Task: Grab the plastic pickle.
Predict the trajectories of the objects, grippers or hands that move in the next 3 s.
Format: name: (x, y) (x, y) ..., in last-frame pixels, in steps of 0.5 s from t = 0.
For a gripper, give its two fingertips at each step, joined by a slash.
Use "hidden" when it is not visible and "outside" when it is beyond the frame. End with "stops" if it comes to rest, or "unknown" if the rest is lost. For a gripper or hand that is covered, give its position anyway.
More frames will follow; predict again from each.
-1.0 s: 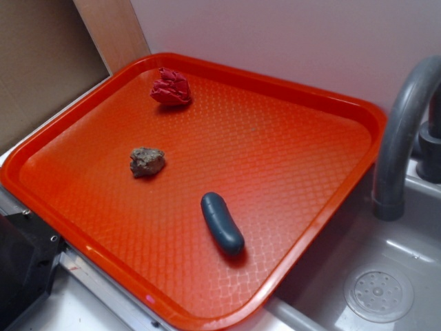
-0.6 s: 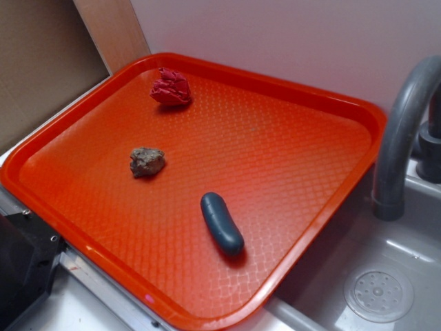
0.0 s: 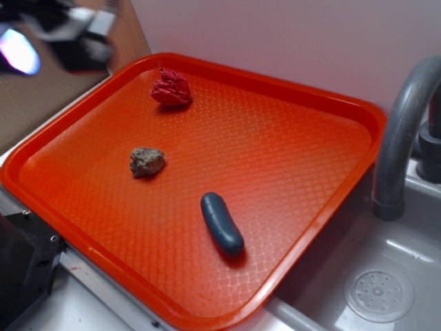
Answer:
dark green plastic pickle: (222, 224) (222, 224) (222, 224) (216, 228) (194, 193) (150, 99) (123, 43)
robot's right gripper: (40, 75)/(97, 73) (171, 169)/(232, 158) (193, 210)/(254, 207) (196, 229)/(253, 229) (201, 225)/(238, 227) (148, 119)/(188, 117) (102, 16)/(137, 12)

